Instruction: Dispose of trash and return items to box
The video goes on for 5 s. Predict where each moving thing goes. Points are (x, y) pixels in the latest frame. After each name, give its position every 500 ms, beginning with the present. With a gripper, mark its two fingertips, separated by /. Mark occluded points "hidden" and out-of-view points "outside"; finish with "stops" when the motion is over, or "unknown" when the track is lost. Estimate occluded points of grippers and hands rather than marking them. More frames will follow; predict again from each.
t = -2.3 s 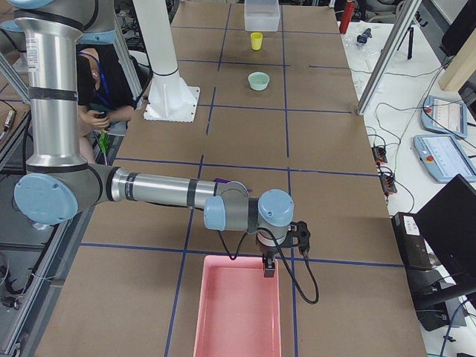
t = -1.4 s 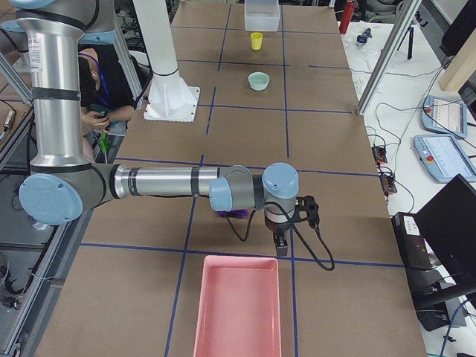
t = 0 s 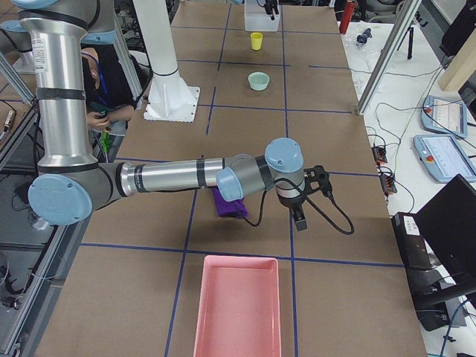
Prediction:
yellow cup: (257, 41) (257, 41) (256, 40) (255, 40) (256, 35) (266, 14) (268, 12) (270, 11) stops
robot's left gripper: (279, 14)/(274, 20) (265, 31)/(264, 35) (258, 32)/(257, 36) (257, 36)/(256, 38) (256, 34)/(256, 35) (268, 10)/(268, 10) outside (273, 2)/(273, 2) (273, 4)/(272, 6) outside/(273, 4) outside
robot's right gripper: (292, 202)/(300, 226) (291, 202)/(300, 226) (290, 203)/(299, 227) (290, 203)/(298, 228) (289, 204)/(297, 229) (287, 205)/(295, 229) (287, 205)/(295, 229) (287, 205)/(295, 229) (287, 204)/(295, 229) (288, 194)/(295, 218) (277, 172)/(286, 191)

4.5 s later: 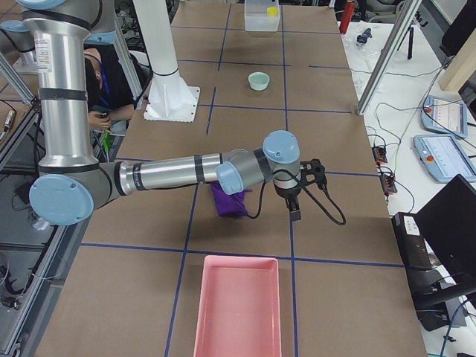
purple cloth: (231, 199) (231, 199) (231, 199) (231, 199) (231, 199) (233, 200) (242, 206) (238, 229) (233, 252) (231, 275) (234, 294)
robot's left gripper: outside/(272, 4) outside outside outside outside outside outside outside outside outside outside/(284, 2)
robot's right gripper: (288, 195)/(295, 219) (278, 172)/(287, 192) (253, 190)/(258, 209) (247, 200)/(248, 215) (242, 205)/(243, 216) (245, 205)/(245, 206) (252, 196)/(252, 197) (253, 195)/(253, 196) (250, 225)/(250, 226) (240, 274)/(241, 276) (252, 259)/(255, 283)

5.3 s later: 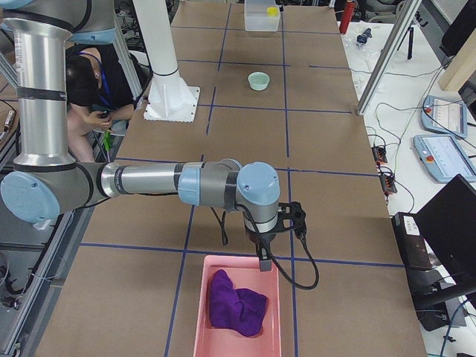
pale green bowl: (259, 81) (259, 81) (259, 81) (257, 82) (254, 82) (264, 62) (280, 31) hidden hidden hidden (258, 18)
robot's left gripper: (285, 9)/(281, 14) (274, 37)/(273, 42) (261, 63)/(262, 67) (255, 72)/(257, 76) (252, 78)/(252, 80) (260, 67)/(260, 67) (279, 28)/(279, 28) outside outside (266, 0)/(266, 1) (260, 3)/(260, 4)
robot's right gripper: (261, 236)/(265, 265) (267, 225)/(272, 253) stops

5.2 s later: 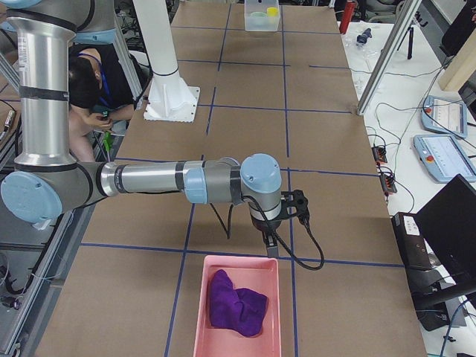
robot's left gripper: (262, 2)/(259, 5) outside/(266, 0) outside outside/(261, 3) stops
robot's right gripper: (267, 225)/(272, 253) (267, 224)/(272, 252) (267, 224)/(271, 251) (266, 224)/(271, 251) (264, 224)/(267, 251) (253, 234)/(254, 260) (249, 234)/(251, 260) stops

